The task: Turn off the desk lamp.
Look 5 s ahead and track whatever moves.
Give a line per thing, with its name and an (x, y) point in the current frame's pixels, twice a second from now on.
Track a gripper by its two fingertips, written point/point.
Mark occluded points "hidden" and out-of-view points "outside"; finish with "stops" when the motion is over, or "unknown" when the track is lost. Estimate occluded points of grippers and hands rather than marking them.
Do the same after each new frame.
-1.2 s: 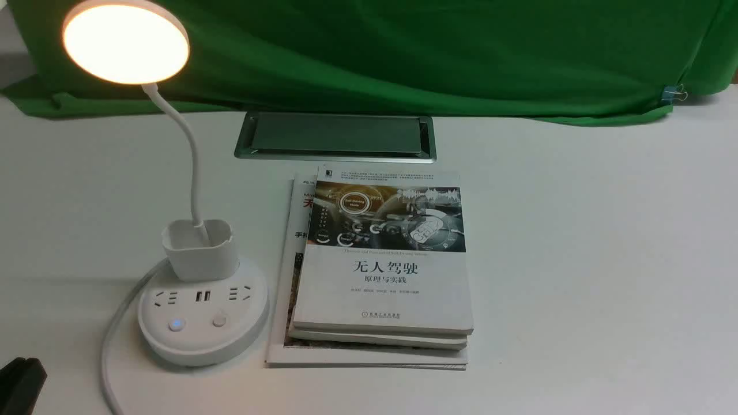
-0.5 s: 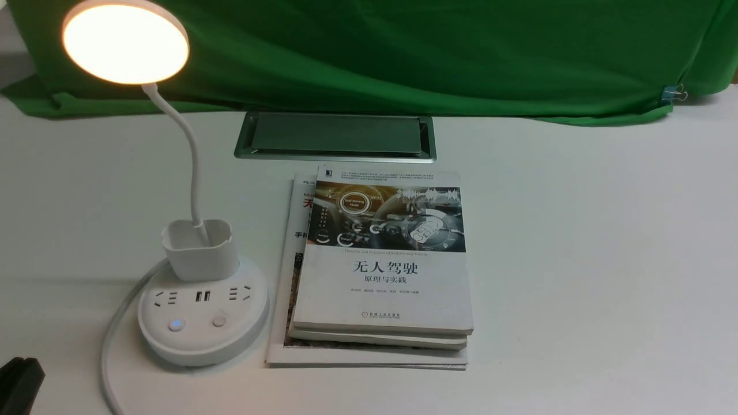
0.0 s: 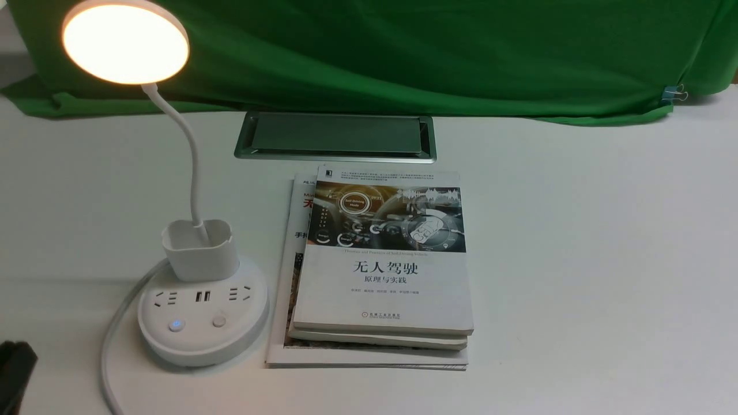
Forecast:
robot's left gripper: (20, 353)/(21, 353) outside (42, 200)/(44, 200) (192, 286)/(194, 286) (228, 322)/(229, 322) (229, 307)/(230, 307) (228, 318)/(229, 319) (232, 327)/(233, 327) (205, 295)/(206, 296) (228, 315)/(229, 315) (159, 213)/(160, 214)

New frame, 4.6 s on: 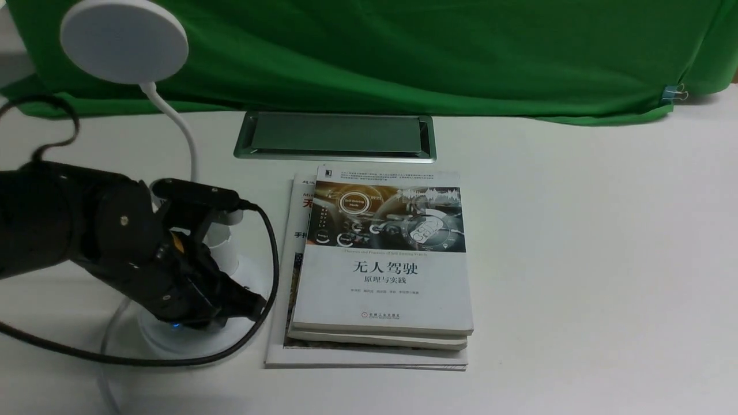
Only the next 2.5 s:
robot's left gripper: (225, 314)/(226, 315) (129, 167)/(131, 168) outside (9, 352)/(10, 352) (18, 366)/(19, 366) (18, 366)/(19, 366)

